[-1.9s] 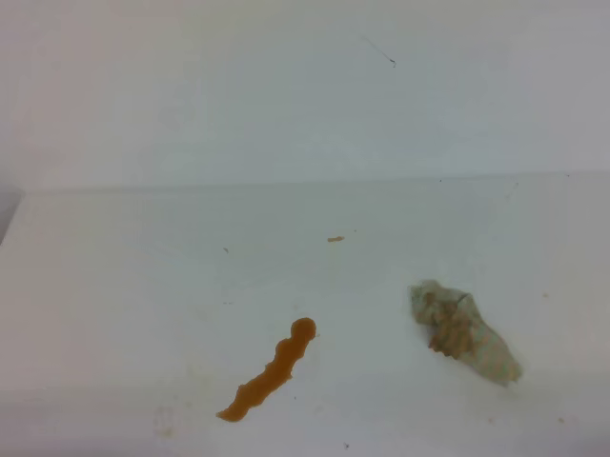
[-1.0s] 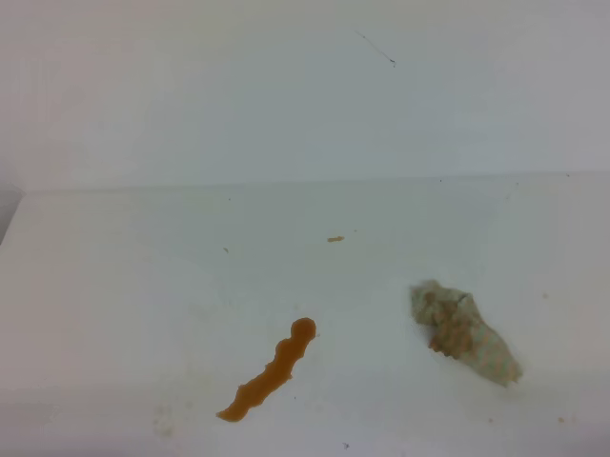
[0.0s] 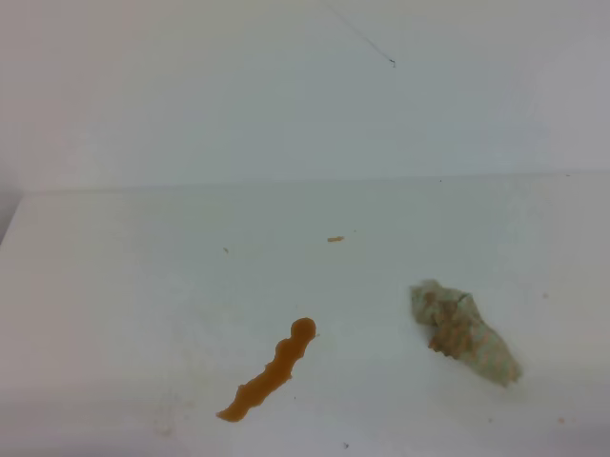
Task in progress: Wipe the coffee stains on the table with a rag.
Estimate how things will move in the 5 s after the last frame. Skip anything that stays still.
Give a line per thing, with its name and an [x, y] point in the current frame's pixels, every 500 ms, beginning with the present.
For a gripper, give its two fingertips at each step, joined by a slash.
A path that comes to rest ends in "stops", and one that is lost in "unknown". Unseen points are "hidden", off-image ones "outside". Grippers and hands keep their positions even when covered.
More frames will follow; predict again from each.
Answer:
stained green rag: [464, 332] [464, 332] [464, 332] [464, 332] [464, 332] [464, 332] [464, 332] [464, 334] [463, 337] [352, 343] [304, 353]
robot's right gripper: outside outside outside outside outside [469, 244]/[501, 231] [433, 286]/[470, 273] [432, 309]/[469, 296] [437, 314]/[449, 310] [337, 303]/[339, 302] [198, 357]/[200, 356]

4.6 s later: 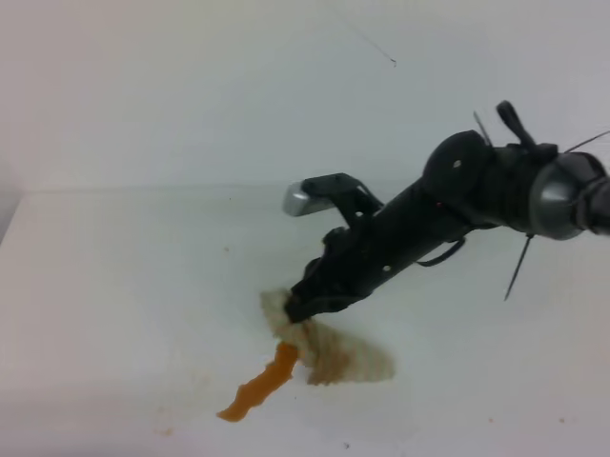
stained green rag: [325, 345] [299, 355] [273, 366] [252, 374] [255, 373] [293, 341] [320, 315] [324, 306] [327, 298] [318, 283] [403, 237]
robot's right gripper: [303, 308]/[305, 307] [193, 361]/[195, 360] [227, 329]/[231, 325] [217, 341]/[249, 304] [222, 385]/[253, 344] [279, 346]/[295, 326] [309, 303]/[324, 286] [336, 220]/[352, 203] [334, 259]/[350, 243] [289, 285]/[305, 267] [388, 192]/[406, 174]

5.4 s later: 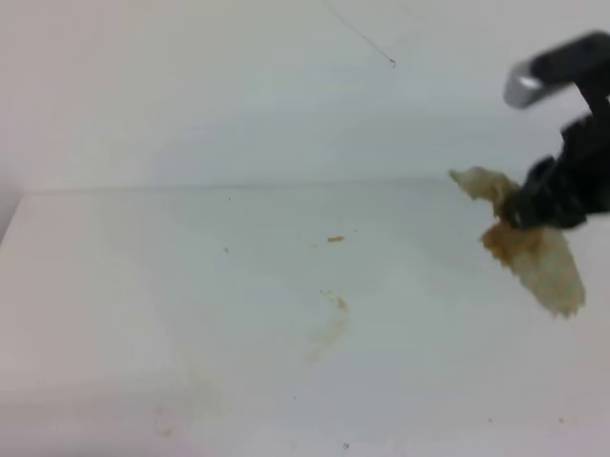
stained green rag: [526, 243] [503, 343] [481, 365] stops
robot's right gripper: [486, 194]/[512, 179] [498, 299]/[526, 290] [465, 298]/[536, 274] [514, 230]/[561, 200] outside outside outside outside outside stops

